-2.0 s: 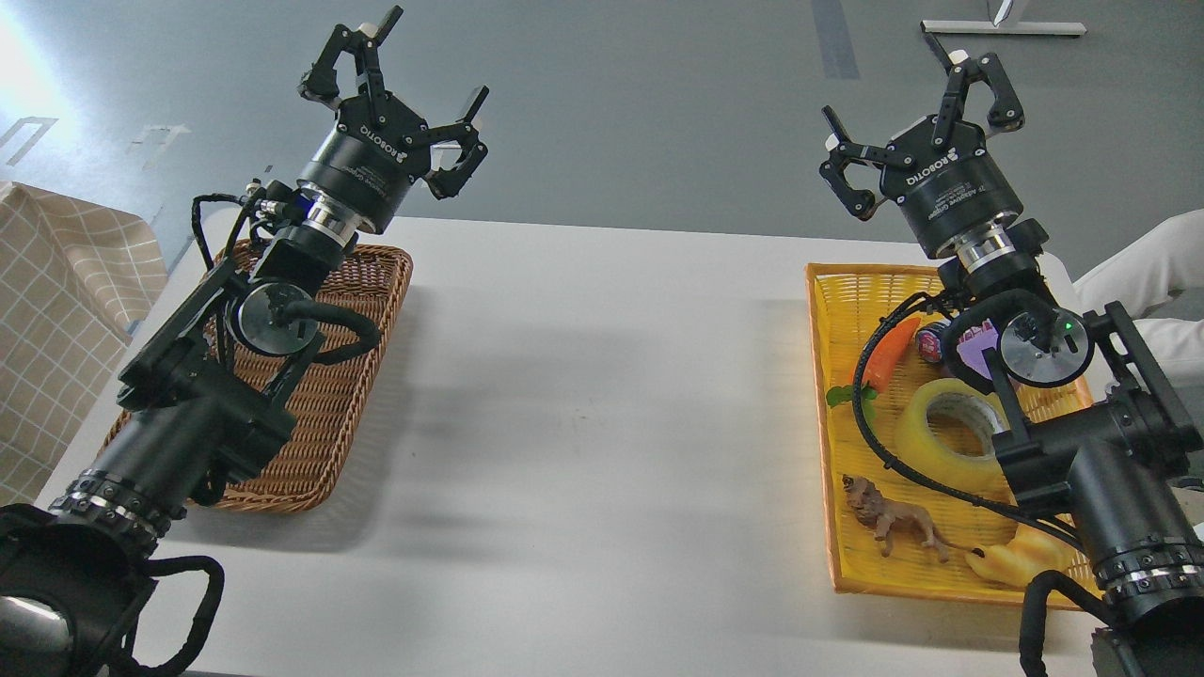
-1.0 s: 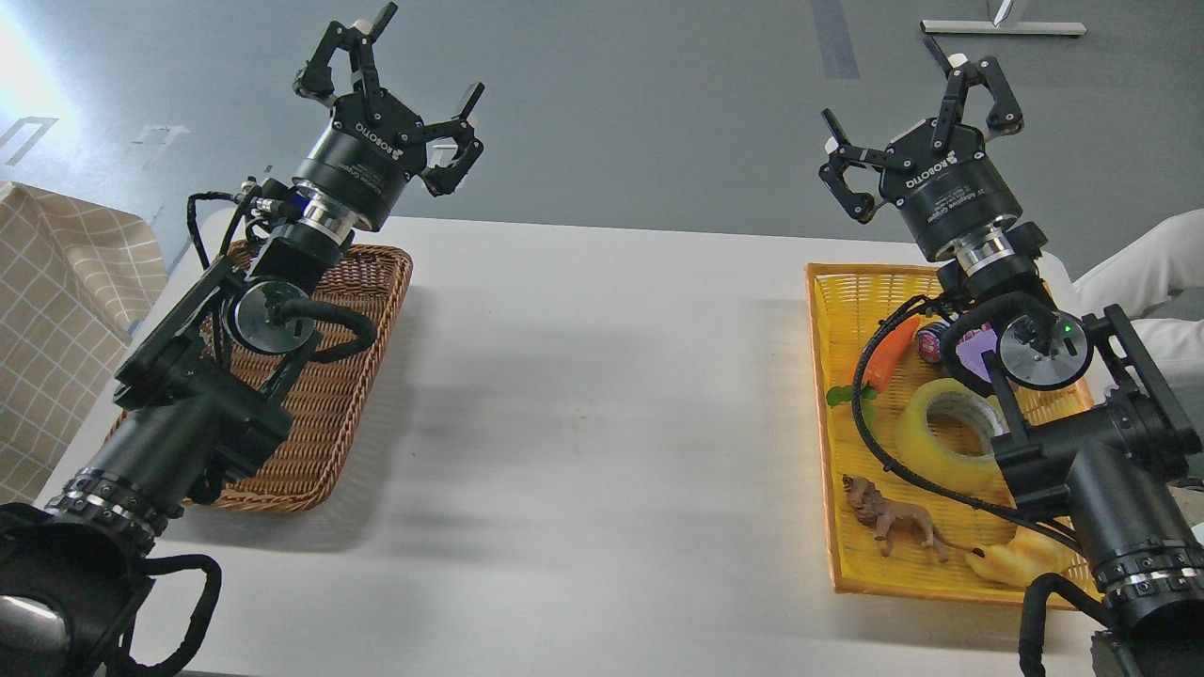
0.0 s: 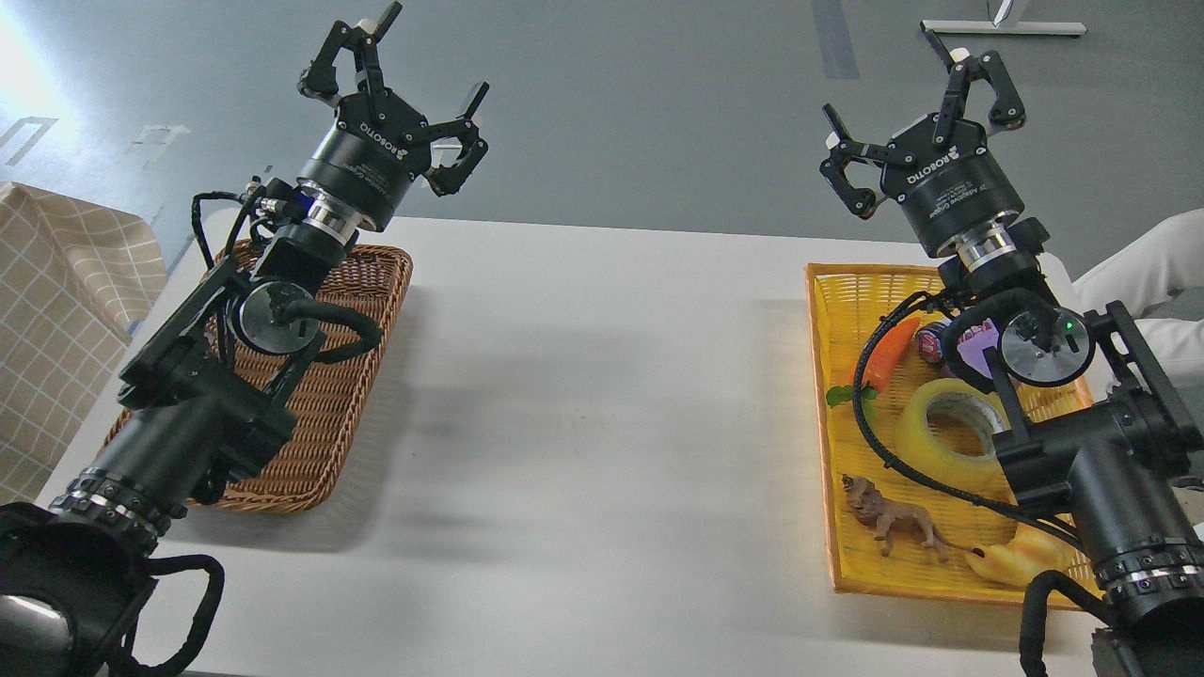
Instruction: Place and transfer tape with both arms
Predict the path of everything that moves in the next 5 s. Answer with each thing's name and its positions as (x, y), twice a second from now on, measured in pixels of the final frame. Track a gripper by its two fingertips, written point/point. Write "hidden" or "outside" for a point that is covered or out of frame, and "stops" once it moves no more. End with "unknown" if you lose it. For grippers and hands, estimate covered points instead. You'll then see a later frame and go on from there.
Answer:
robot's right gripper: (928, 38)/(834, 104) (930, 38)/(836, 104) (931, 41)/(837, 107) (906, 47)/(819, 118) (828, 91)/(783, 179) (790, 164)/(820, 220) (873, 248)/(934, 271) (976, 334)/(1051, 350) (994, 402)/(1074, 406) (982, 415)/(1051, 416) (979, 428)/(1030, 429)

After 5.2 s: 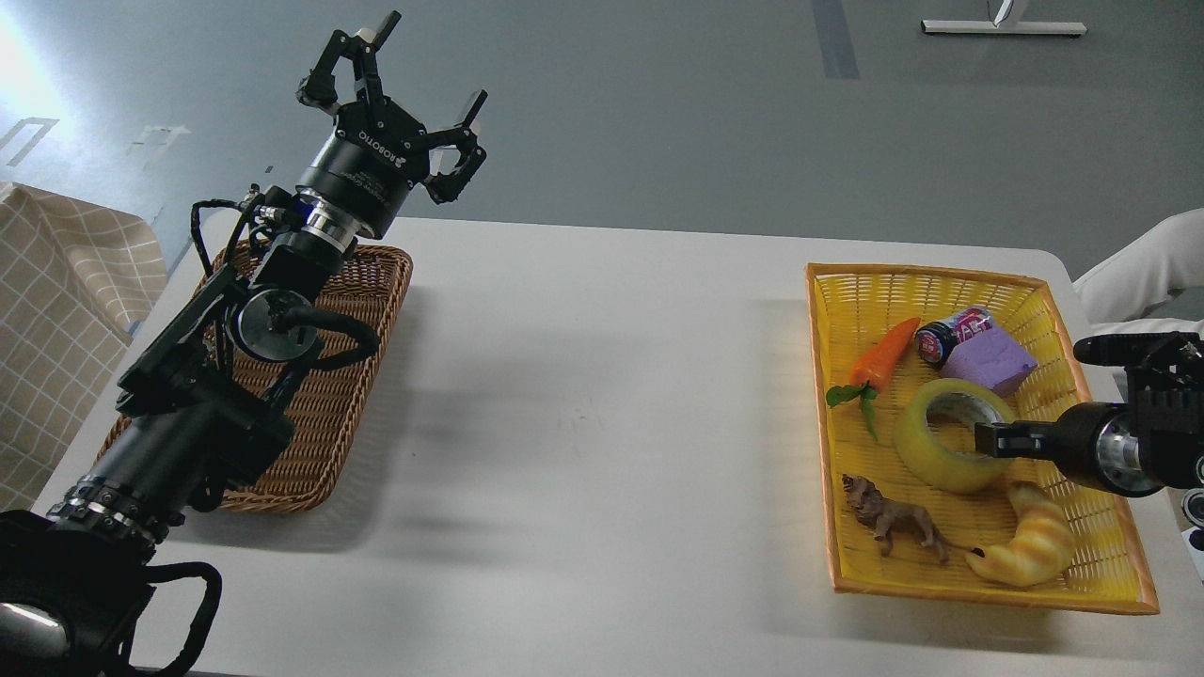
yellow tape roll: (958, 434) (957, 433) (957, 415) (934, 323) (842, 260) (723, 285) (639, 332) (634, 352) (630, 365) (624, 367) (605, 383)
robot's left gripper: (393, 19)/(473, 90) (391, 20)/(472, 90) (392, 22)/(472, 92) (390, 23)/(470, 93) (392, 17)/(473, 87) (393, 8)/(475, 79) (400, 9)/(482, 80) (407, 11)/(489, 81) (409, 6)/(491, 78) (418, 8)/(500, 79) (419, 9)/(501, 80)
robot's right gripper: (978, 430)/(1026, 430) (993, 435)/(1000, 435) (990, 415)/(990, 415) (1006, 308)/(1006, 308) (874, 245)/(874, 245) (737, 266)/(737, 266) (668, 322)/(668, 322) (643, 351)/(643, 351) (665, 351)/(665, 351) (658, 352)/(658, 352) (635, 364)/(637, 364)

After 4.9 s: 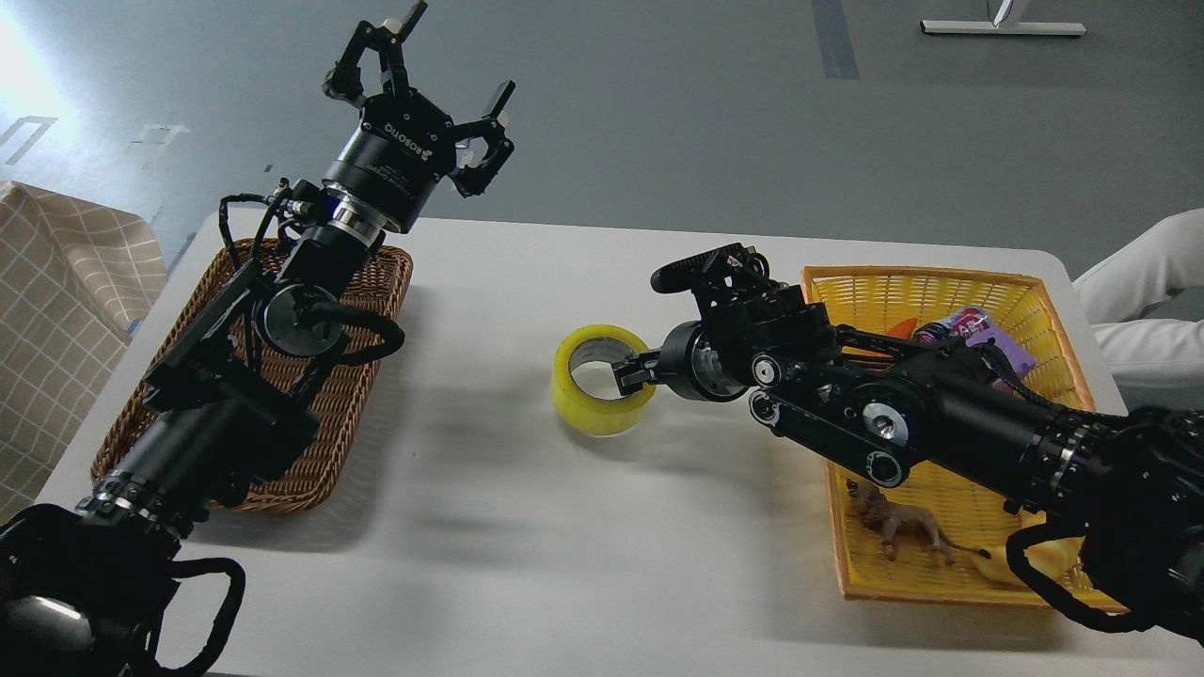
robot's left gripper: (419, 9)/(501, 80) (420, 12)/(501, 83) (420, 9)/(502, 81) (418, 11)/(499, 82) (419, 18)/(499, 89) (411, 23)/(490, 94) (406, 18)/(485, 90) (416, 13)/(491, 90) (512, 5)/(546, 93) (613, 74)/(584, 124) (637, 263)/(577, 239)
robot's right gripper: (635, 364)/(637, 363) (638, 378)/(645, 376) (617, 385)/(669, 365) (557, 364)/(626, 340) (599, 247)/(670, 242) (733, 18)/(753, 71) outside/(918, 10) (1056, 7)/(931, 66) (1075, 39)/(951, 89) (1078, 64)/(956, 111) (1067, 104)/(951, 147)

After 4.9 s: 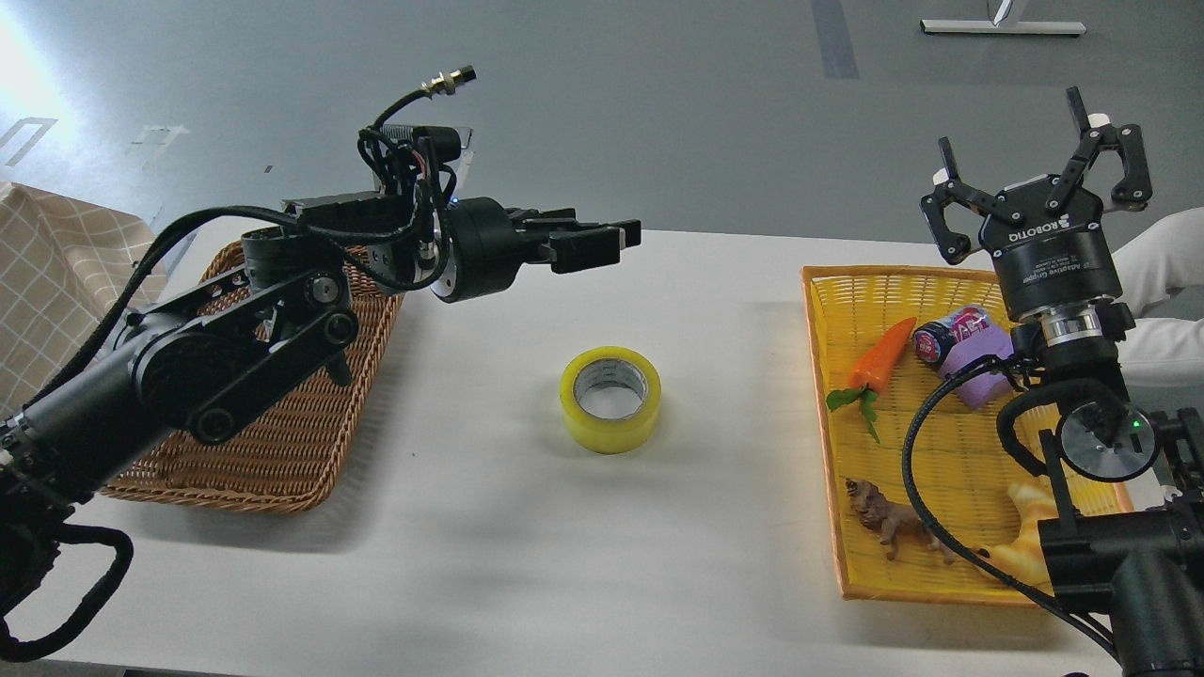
yellow tape roll: (611, 399) (611, 399) (611, 399) (611, 399) (609, 396) (602, 390) (602, 328) (502, 236) (344, 212) (293, 279) (282, 343)
robot's left gripper: (638, 245)/(577, 228) (628, 336)/(568, 301) (600, 354)/(540, 321) (614, 374)/(560, 341) (611, 386)/(566, 360) (571, 375)/(571, 375) (589, 305)/(589, 305) (484, 213)/(484, 213) (319, 189)/(319, 189) (272, 259)/(272, 259) (260, 331)/(260, 331)
robot's right gripper: (1068, 99)/(951, 143) (1063, 115)/(948, 157) (1062, 119)/(948, 161) (1061, 126)/(948, 167) (1060, 137)/(948, 177) (1060, 139)/(948, 179) (1061, 137)/(949, 177) (1060, 137)/(948, 177) (1055, 139)/(944, 178) stops

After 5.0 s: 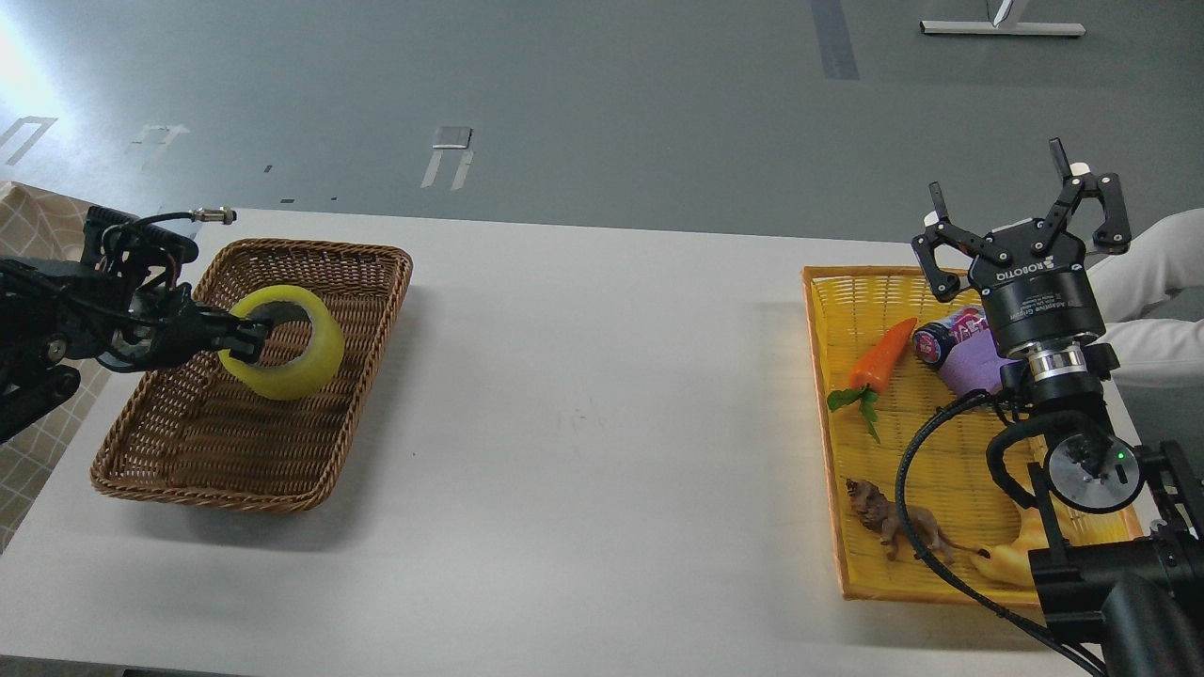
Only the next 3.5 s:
yellow tape roll: (282, 342) (273, 372) (274, 379) stops
robot's left gripper: (260, 329)/(260, 329) (254, 357)/(254, 357) (263, 366)/(248, 360) (281, 365)/(226, 344) (349, 202)/(291, 210) outside/(407, 64) outside/(507, 38) outside/(561, 92)
robot's right gripper: (1051, 145)/(941, 184) (1048, 148)/(939, 186) (1045, 150)/(936, 188) (1044, 155)/(936, 193) (1046, 153)/(937, 191) (1058, 102)/(943, 145) (1045, 17)/(931, 80) (1031, 22)/(925, 88)

